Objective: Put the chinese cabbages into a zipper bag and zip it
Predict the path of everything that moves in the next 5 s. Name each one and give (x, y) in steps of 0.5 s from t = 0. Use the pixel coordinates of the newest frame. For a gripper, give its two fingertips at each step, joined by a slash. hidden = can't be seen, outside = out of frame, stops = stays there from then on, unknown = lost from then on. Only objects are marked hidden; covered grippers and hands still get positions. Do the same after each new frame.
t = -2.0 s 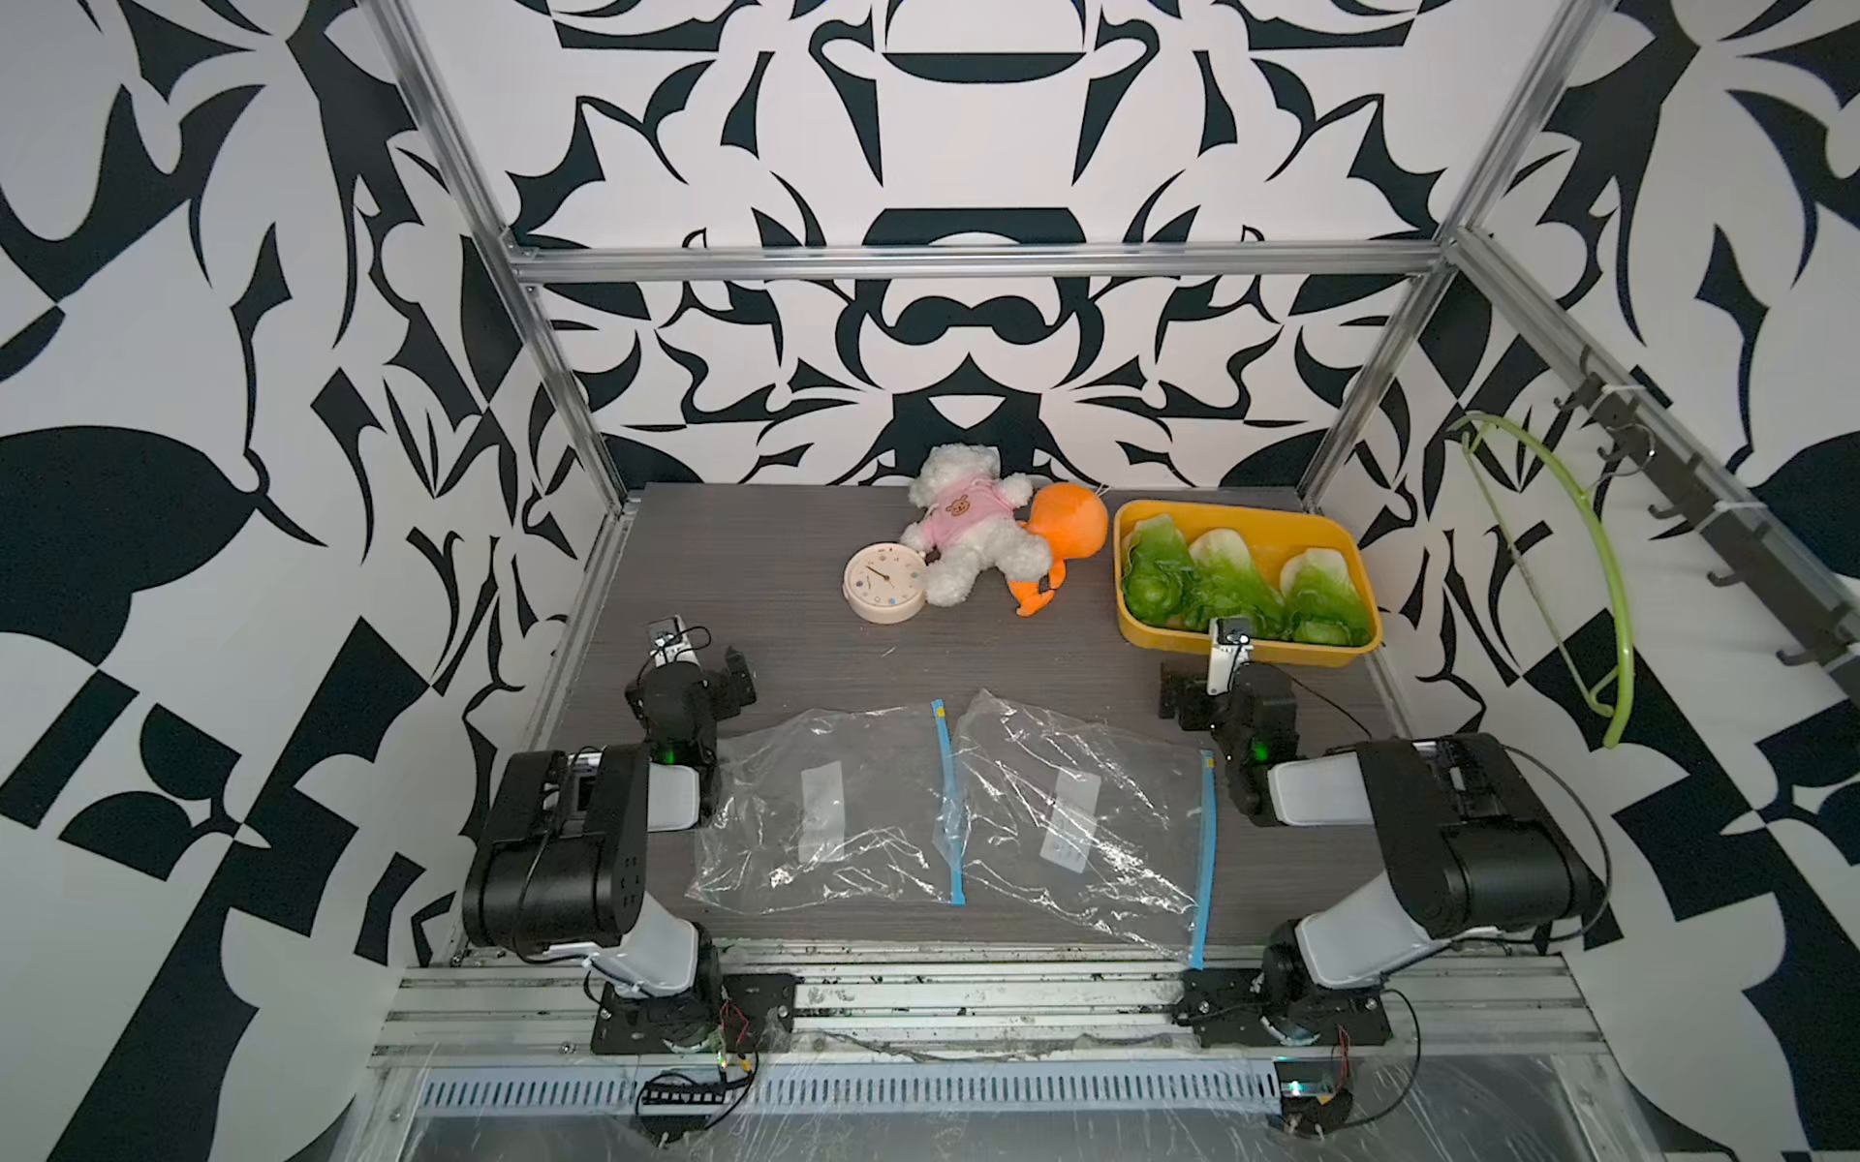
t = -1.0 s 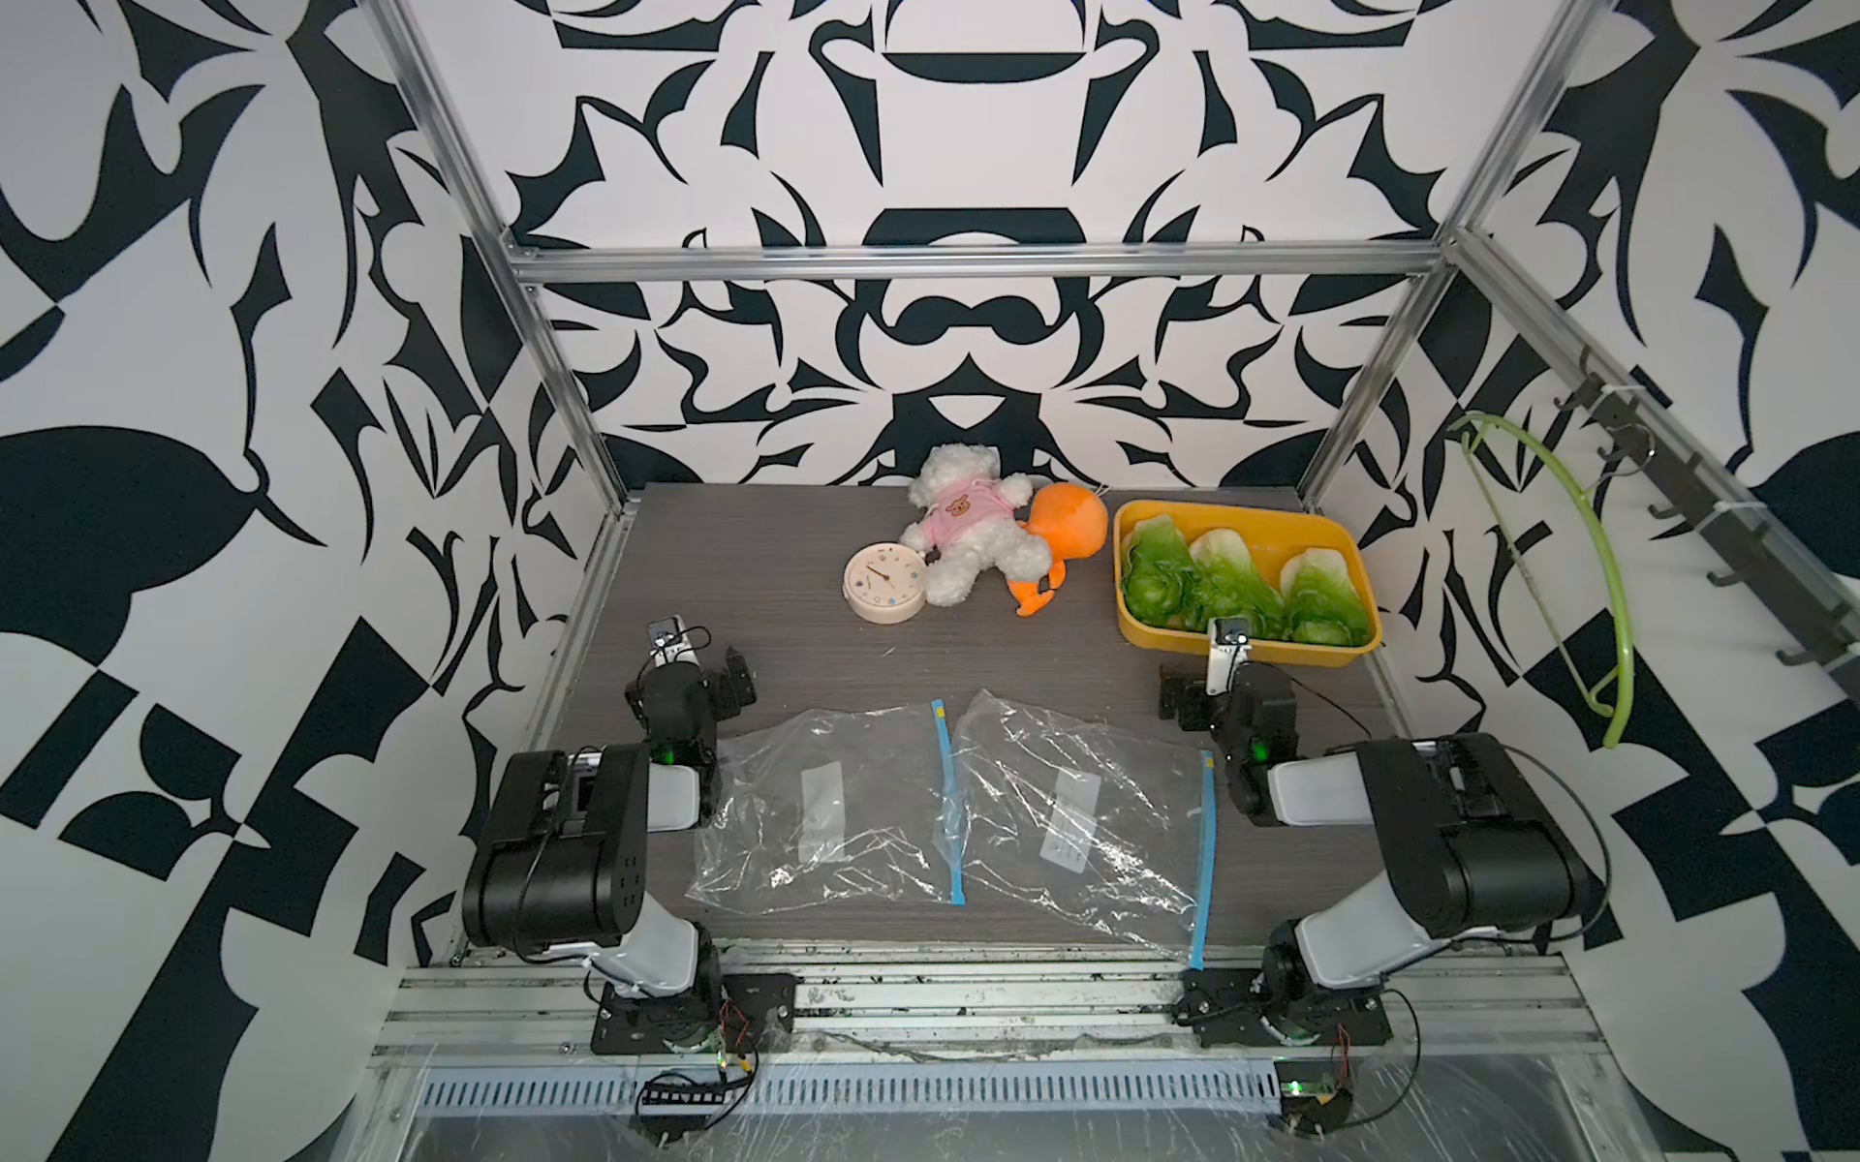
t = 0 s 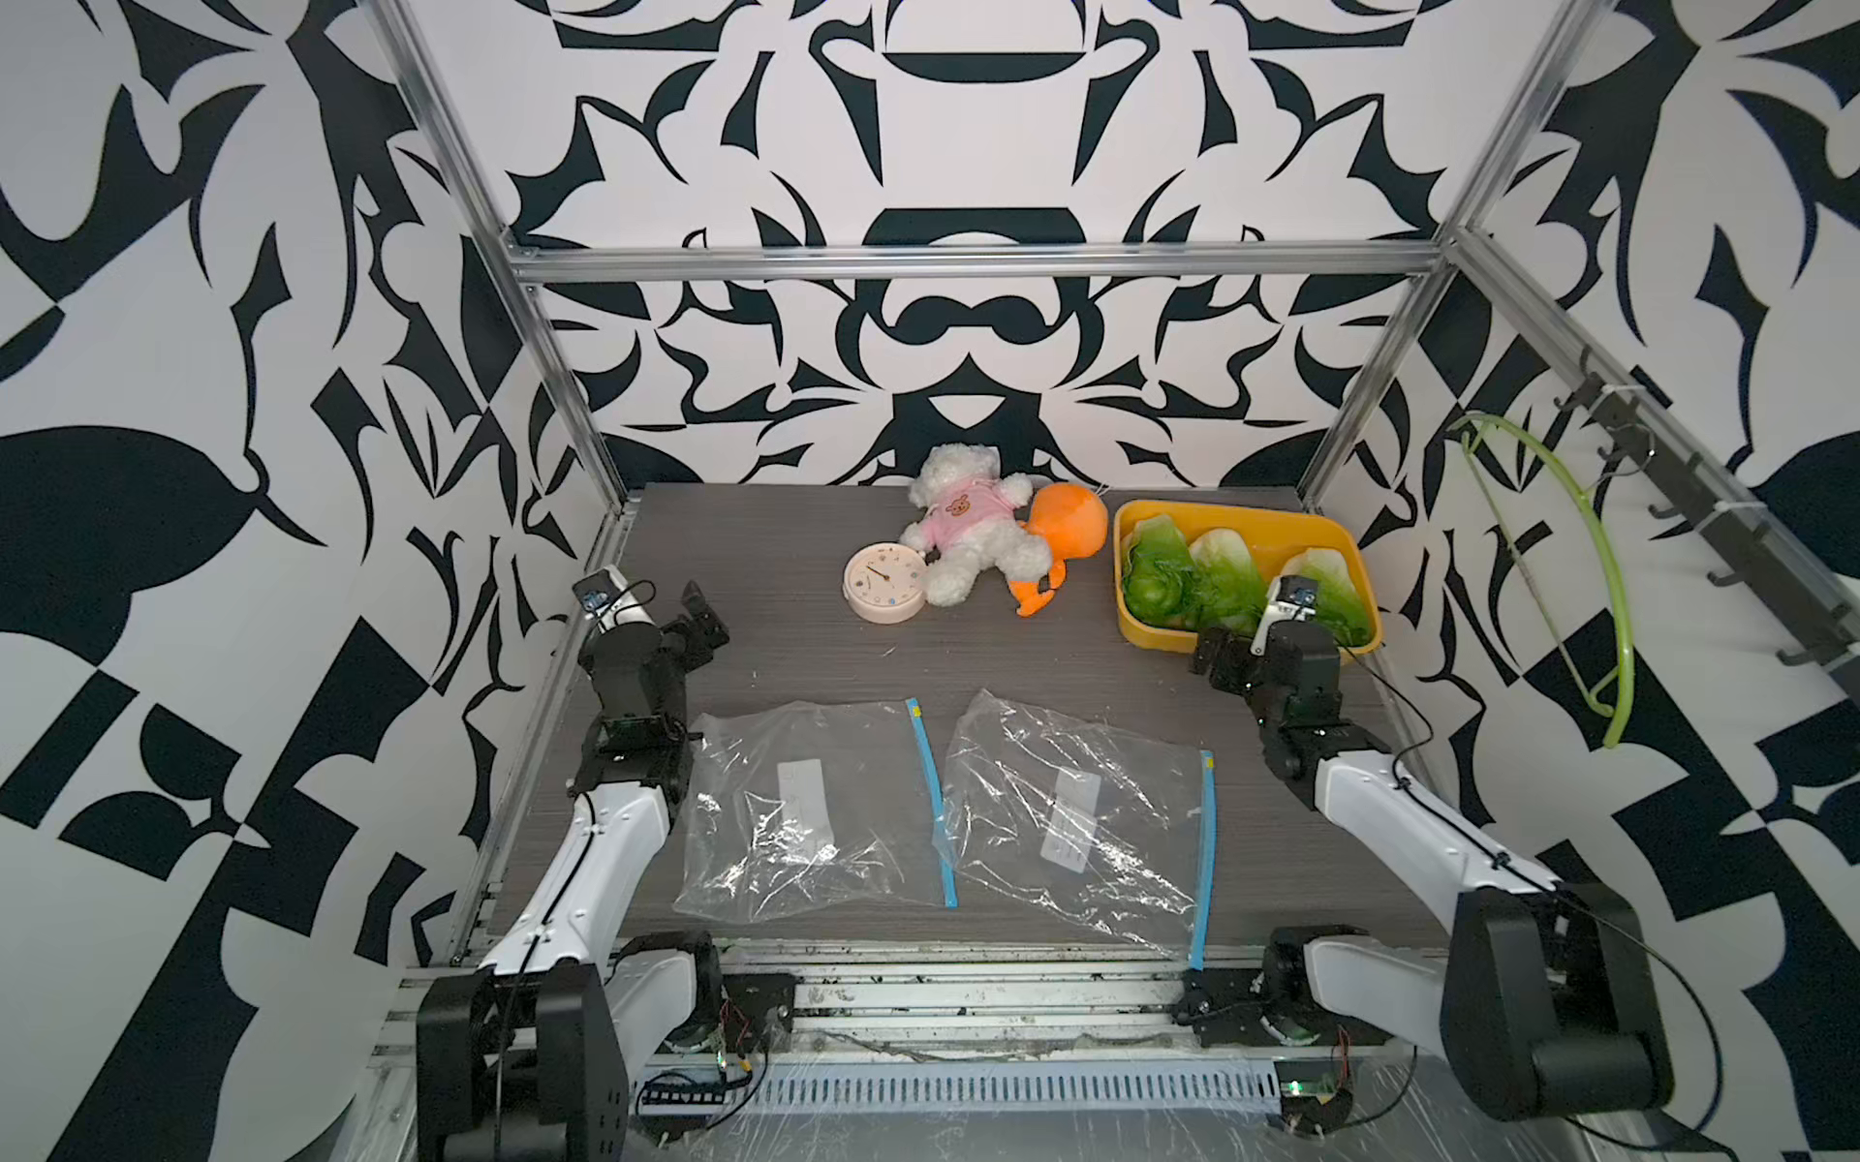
round cream clock: (883, 581) (883, 581) (883, 581) (883, 581) (883, 581) (810, 583) (735, 590) stops
white teddy bear in pink shirt: (971, 526) (971, 526) (971, 526) (971, 526) (960, 524) (890, 528) (828, 535) stops
orange plush toy: (1061, 537) (1061, 537) (1061, 537) (1061, 537) (1042, 540) (968, 551) (904, 561) stops
yellow tray: (1244, 581) (1244, 581) (1244, 581) (1244, 581) (1217, 579) (1143, 573) (1081, 572) stops
chinese cabbage: (1157, 572) (1157, 572) (1157, 572) (1157, 572) (1136, 572) (1063, 574) (997, 578) stops
chinese cabbage: (1229, 584) (1229, 584) (1229, 584) (1229, 584) (1204, 584) (1132, 580) (1069, 578) stops
chinese cabbage: (1322, 598) (1322, 598) (1322, 598) (1322, 598) (1295, 592) (1218, 578) (1154, 569) stops
clear zipper bag: (1081, 822) (1081, 822) (1081, 822) (1081, 822) (1081, 822) (1081, 822) (1081, 822) (1081, 822) (1081, 822) (1125, 831) (1153, 831)
robot's left gripper: (619, 621)/(691, 586) (606, 624)/(674, 578) (741, 646)/(809, 615) (804, 671)/(870, 643) (807, 667)/(871, 636) (779, 670)/(848, 638) (784, 666)/(854, 637) (793, 681)/(864, 653) (796, 703)/(868, 673) (801, 713)/(872, 684) (807, 750)/(870, 720)
robot's right gripper: (1211, 627)/(1283, 648) (1197, 625)/(1265, 651) (1119, 604)/(1173, 615) (1103, 605)/(1128, 607) (1095, 605)/(1101, 604) (1015, 608)/(1019, 607) (955, 624)/(973, 620) (968, 637)/(1011, 633) (944, 764)/(996, 756) (986, 781)/(1034, 767) (1013, 751)/(1063, 739)

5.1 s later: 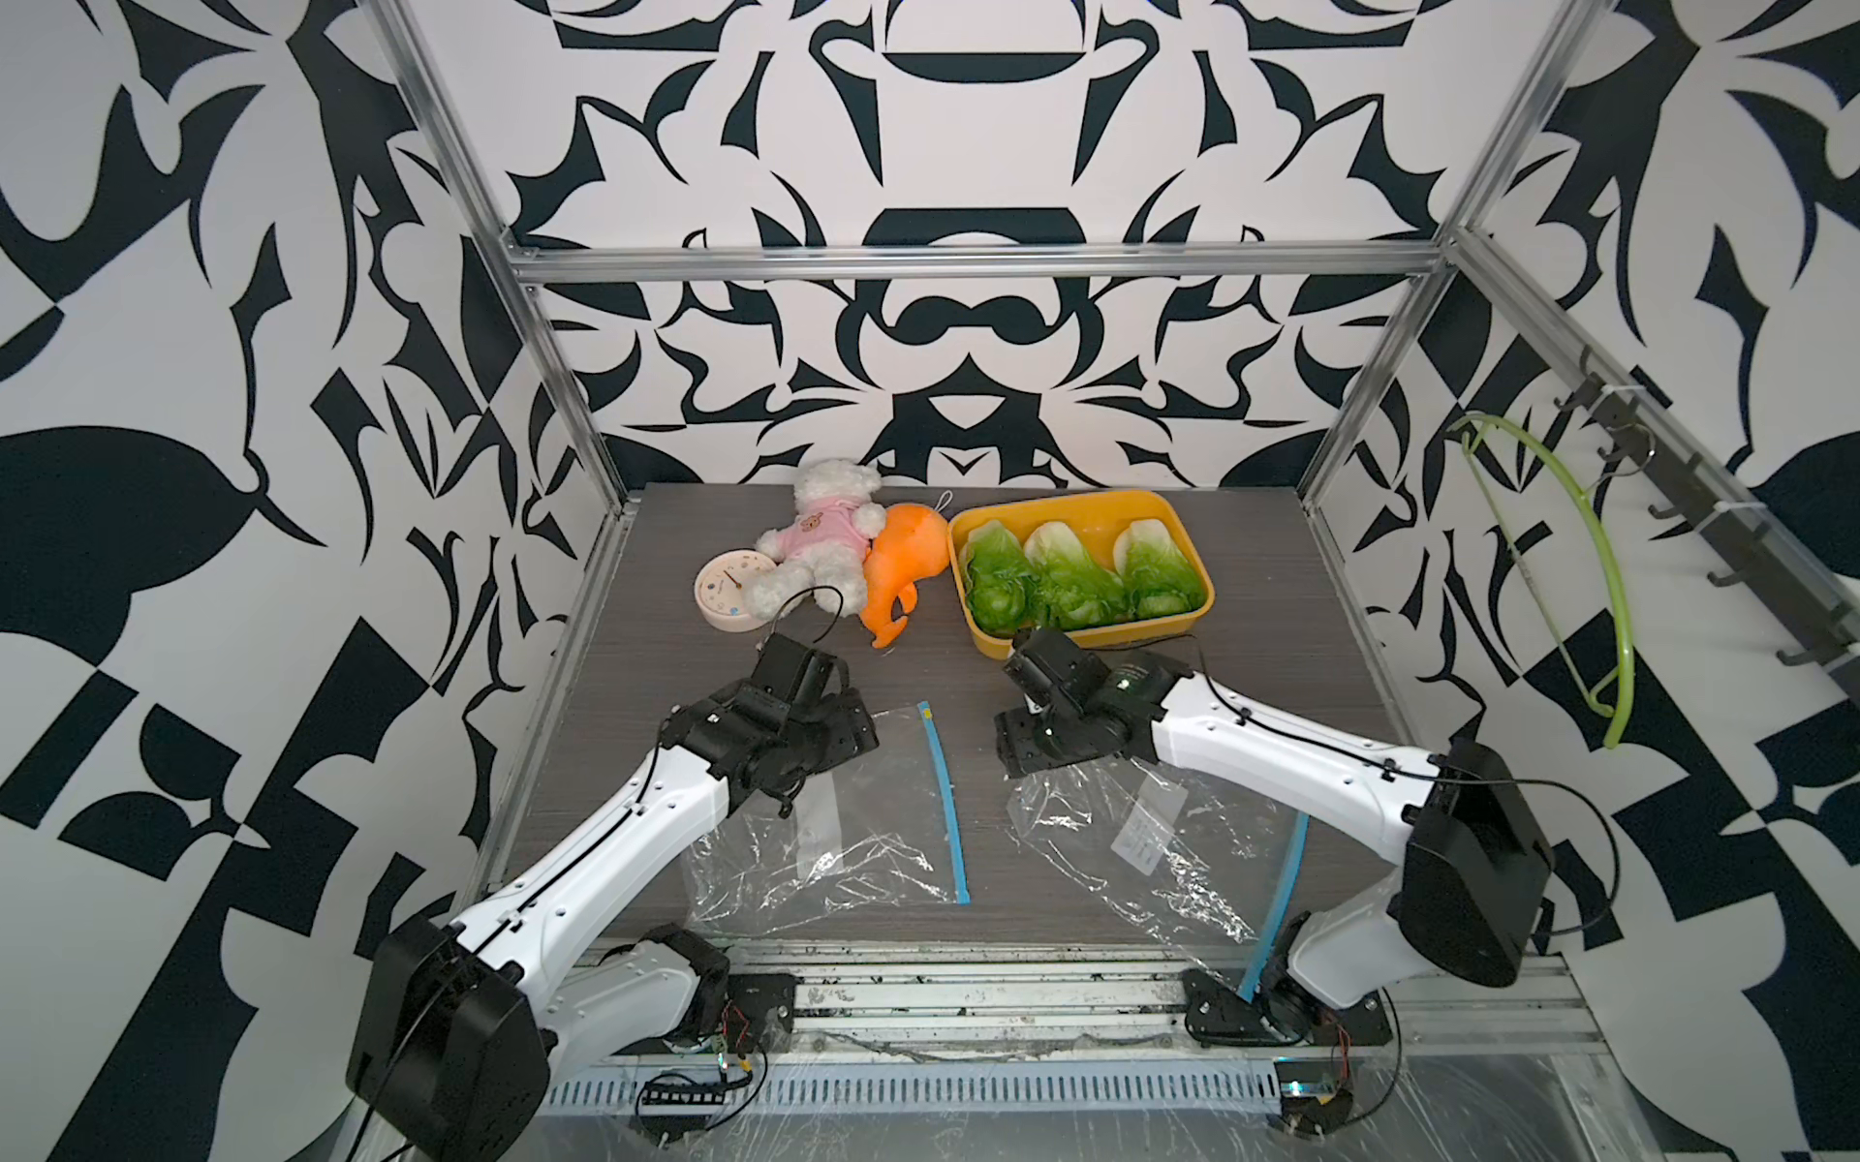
clear zipper bag: (822, 819) (822, 819) (820, 819) (817, 819) (808, 819) (809, 814) (816, 780) (825, 730) (825, 719) (826, 709) (827, 700)
robot's left gripper: (812, 753)/(871, 725) (825, 760)/(868, 735) (829, 755)/(865, 733) (829, 761)/(864, 740) (833, 762)/(866, 741) (833, 761)/(865, 742) (810, 716)/(847, 696) (856, 734)/(900, 730) (892, 734)/(932, 742) (887, 718)/(918, 727) (893, 713)/(901, 715)
robot's right gripper: (993, 750)/(1041, 741) (928, 789)/(962, 793) (907, 787)/(937, 792) (903, 781)/(932, 784) (891, 781)/(911, 784) (906, 776)/(906, 776) (906, 736)/(906, 737) (917, 688)/(917, 689) (905, 678)/(905, 678) stops

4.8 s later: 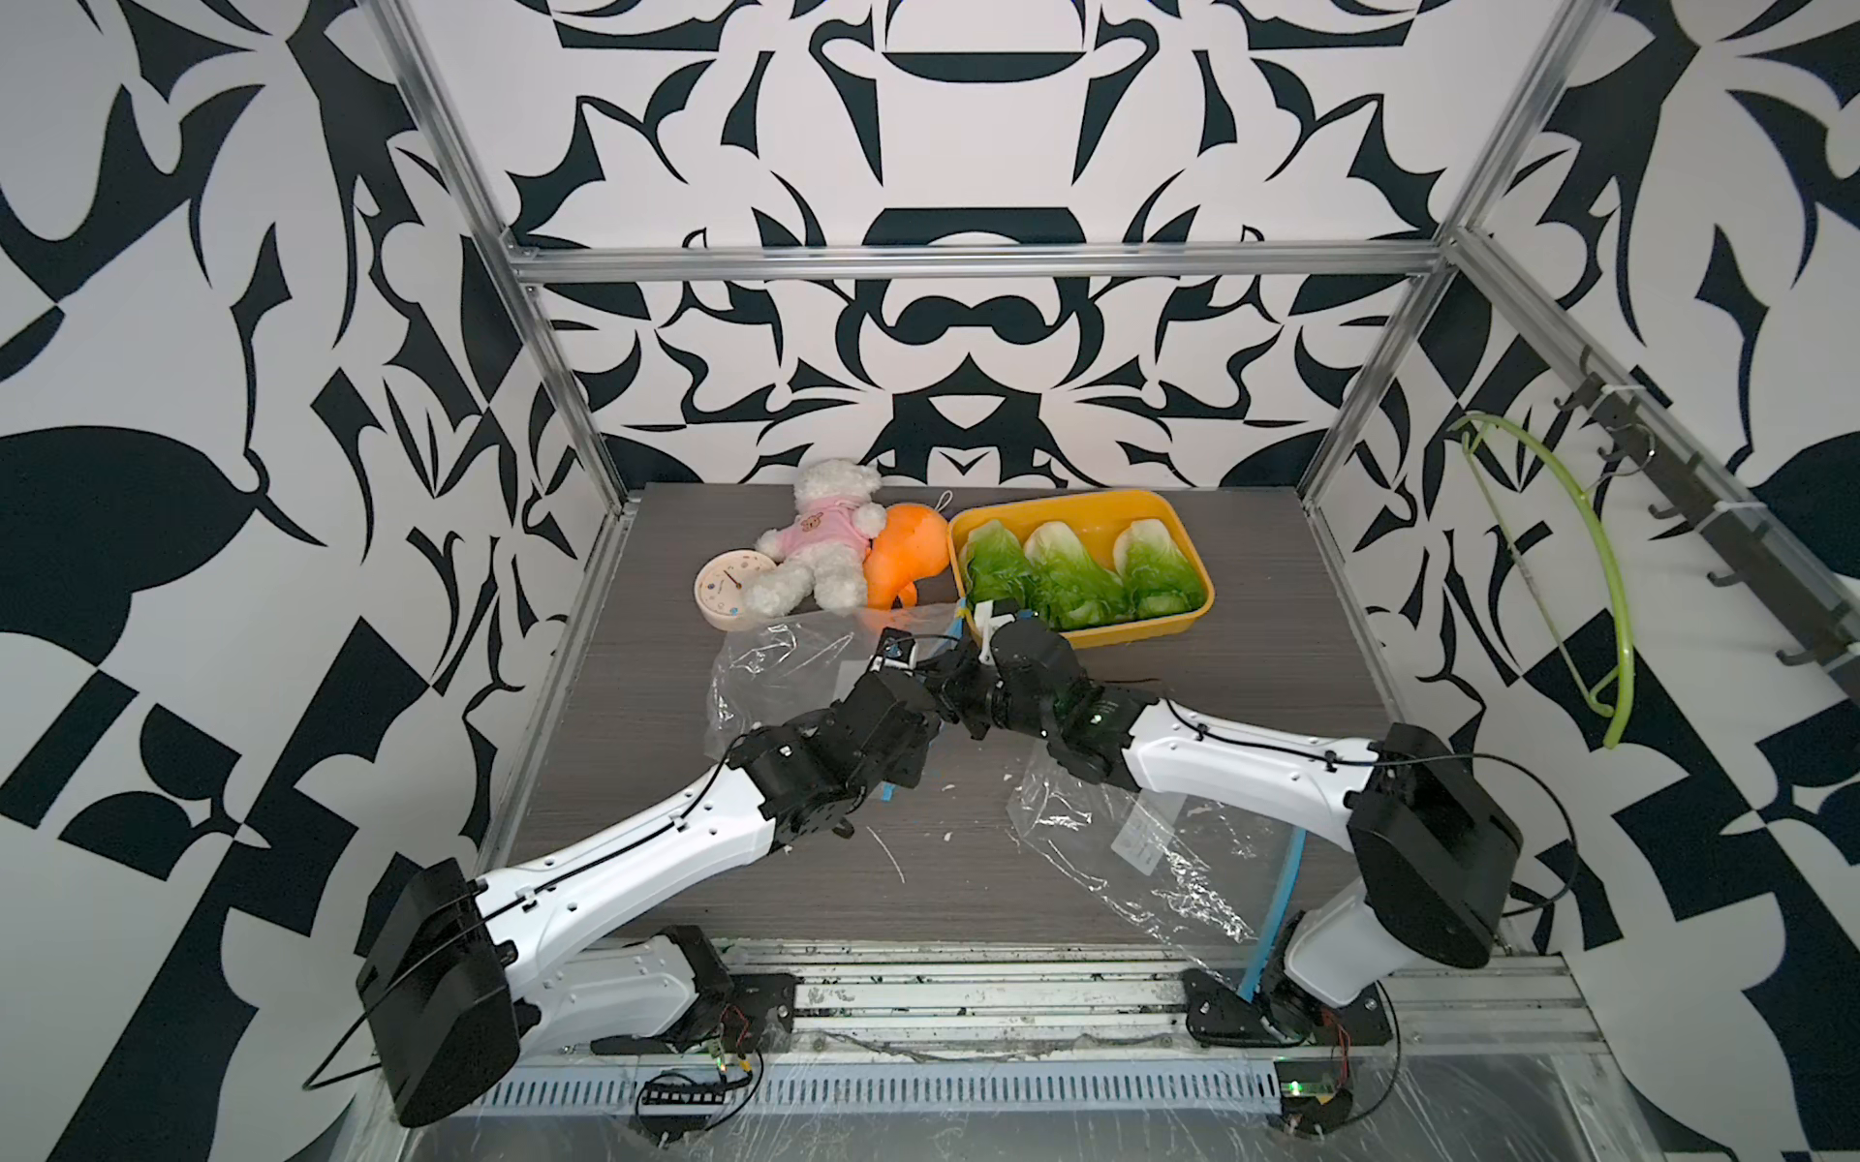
robot's left gripper: (894, 715)/(909, 719) (893, 712)/(893, 712) (888, 704)/(888, 704) (881, 691)/(884, 692) (842, 676)/(889, 681) (847, 668)/(878, 673) (840, 644)/(848, 645) (819, 628)/(826, 628) (831, 645)/(836, 645) (844, 648)/(849, 648) (854, 655)/(858, 654)
robot's right gripper: (901, 670)/(901, 670) (907, 668)/(918, 681) (944, 662)/(966, 676) (926, 682)/(933, 687) (918, 679)/(918, 679) (919, 681)/(919, 681) (932, 697)/(939, 699) (910, 702)/(934, 703) (913, 697)/(947, 695) (936, 638)/(971, 638) (1071, 560)/(1107, 588)

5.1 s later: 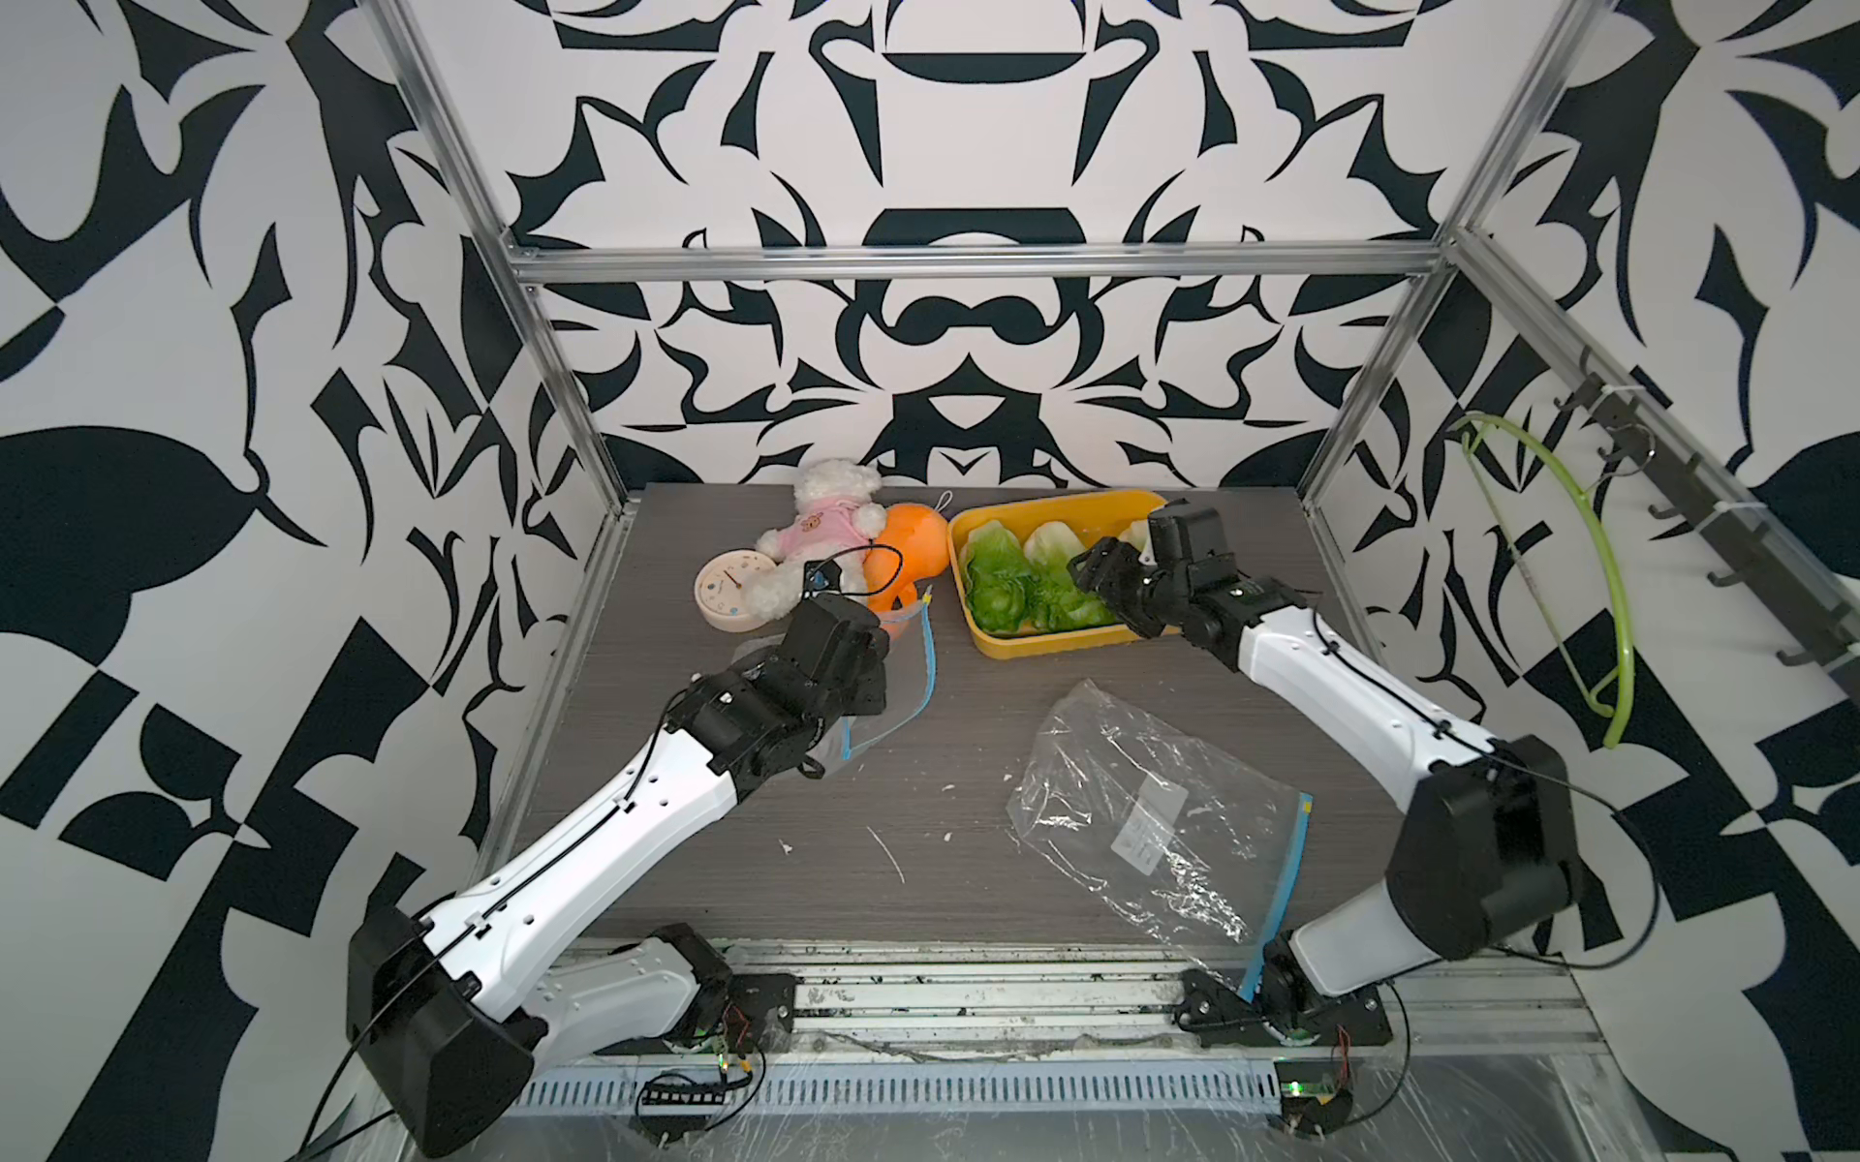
chinese cabbage: (1069, 578) (1069, 578) (1069, 578) (1069, 574) (1067, 569) (1084, 523) (1101, 540) (1063, 606) (1024, 665) (988, 682) (965, 695)
robot's left gripper: (854, 655)/(858, 655) (860, 652)/(864, 652) (859, 651)/(863, 651) (859, 652)/(863, 651) (857, 654)/(860, 654) (857, 653)/(859, 653) (870, 662)/(871, 662) (876, 667)/(876, 667) (883, 662)/(883, 662) (885, 655)/(885, 655) (906, 647)/(906, 647)
robot's right gripper: (1072, 562)/(1107, 593) (1061, 574)/(1089, 611) (1063, 568)/(1086, 604) (1075, 559)/(1081, 568) (1073, 552)/(1074, 554) (1099, 514)/(1100, 516) (1119, 539)/(1120, 540) (1102, 602)/(1103, 603) (1038, 661)/(1039, 660) (1010, 689)/(1011, 689) (983, 695)/(985, 695)

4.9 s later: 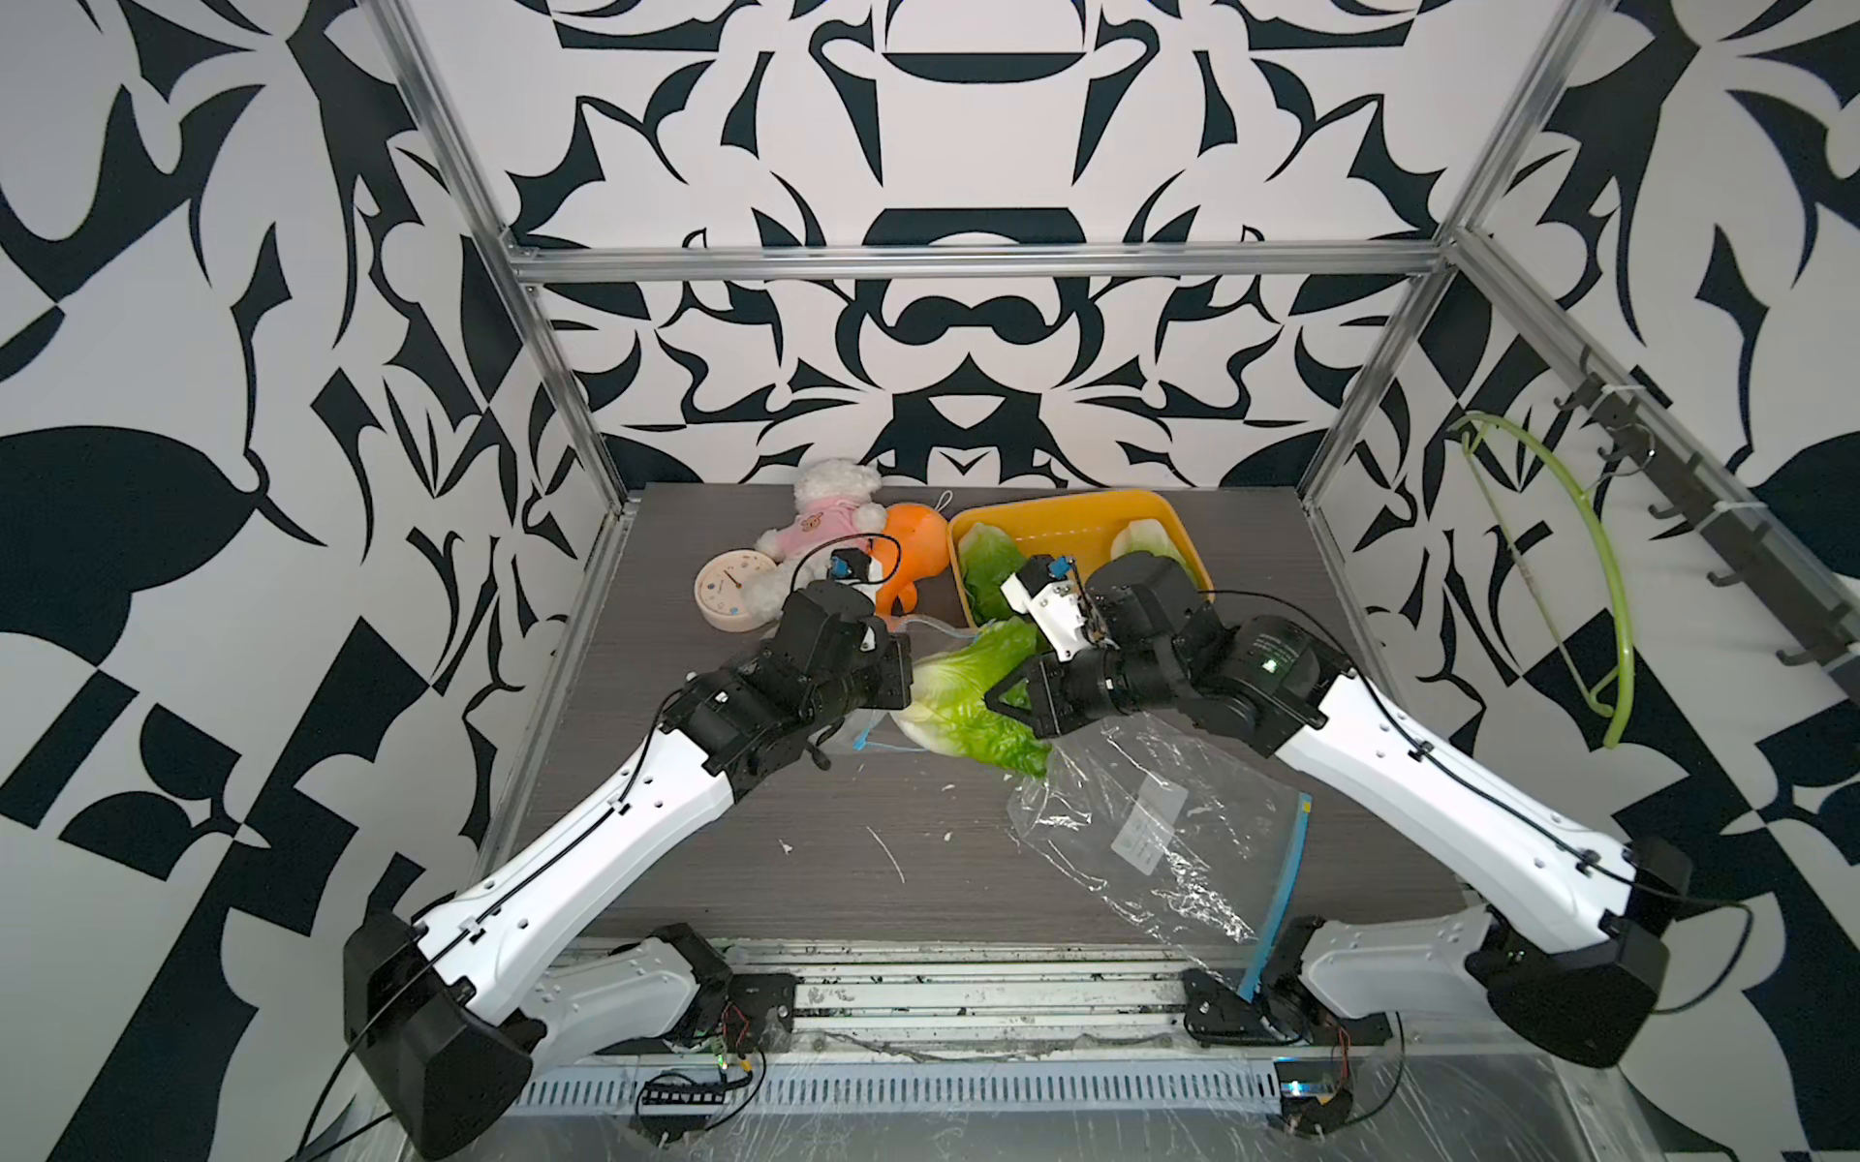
chinese cabbage: (968, 694) (949, 701) (918, 710) (891, 707) (882, 704) stops
clear zipper bag: (834, 680) (834, 678) (825, 679) (809, 680) (800, 682) (797, 687) stops
robot's left gripper: (905, 649)/(905, 649) (915, 637)/(915, 637) (914, 620)/(914, 620) (914, 609)/(914, 609) (909, 612)/(909, 612) (899, 615)/(899, 615) (890, 610)/(890, 610) (875, 603)/(875, 603) stops
robot's right gripper: (985, 696)/(987, 696) (961, 713)/(962, 713) (930, 698)/(932, 697) (903, 691)/(905, 690) (888, 700)/(891, 699) (874, 695)/(881, 694) (874, 706)/(894, 702) (969, 678)/(996, 674) (980, 751)/(997, 757) (940, 730)/(951, 740) (927, 729)/(937, 739)

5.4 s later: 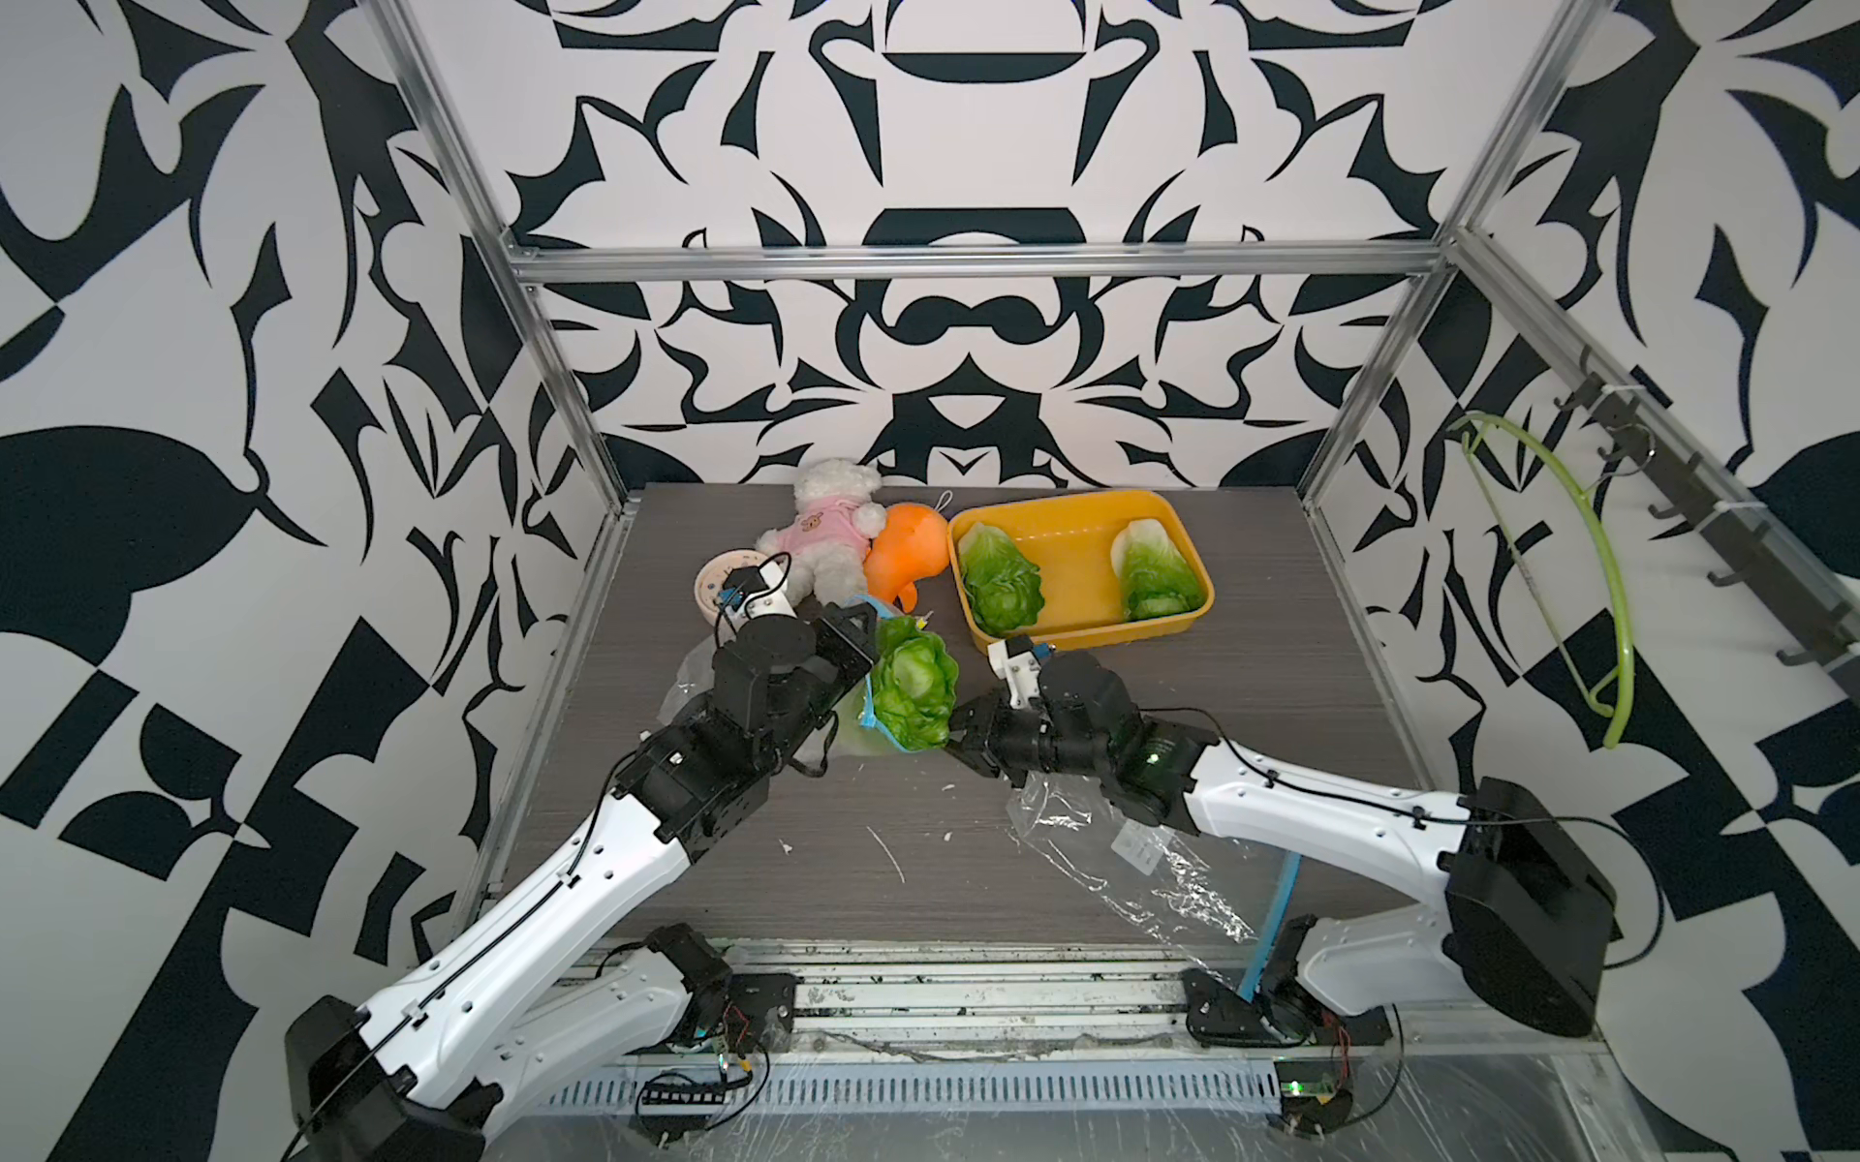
chinese cabbage: (883, 688) (887, 679) (881, 685) (869, 704) (889, 698) (887, 694) (841, 697) (786, 720) stops
clear zipper bag: (785, 688) (845, 678) (876, 669) (873, 664) (896, 657) (888, 651) (840, 661) (808, 691) stops
robot's left gripper: (873, 610)/(873, 610) (865, 614)/(865, 614) (841, 601)/(841, 601) (846, 580)/(846, 580) (879, 572)/(879, 572) (874, 567)/(874, 567) (784, 571)/(784, 571) (836, 613)/(836, 613) (850, 614)/(850, 614) (851, 629)/(851, 629) (838, 641)/(838, 641)
robot's right gripper: (921, 729)/(923, 732) (928, 709)/(928, 709) (930, 636)/(930, 636) (927, 622)/(927, 622) (972, 598)/(972, 598) (948, 596)/(948, 596) (853, 585)/(853, 585) (904, 638)/(905, 638) (957, 569)/(990, 580) (974, 572)/(1011, 594) (963, 573)/(994, 601)

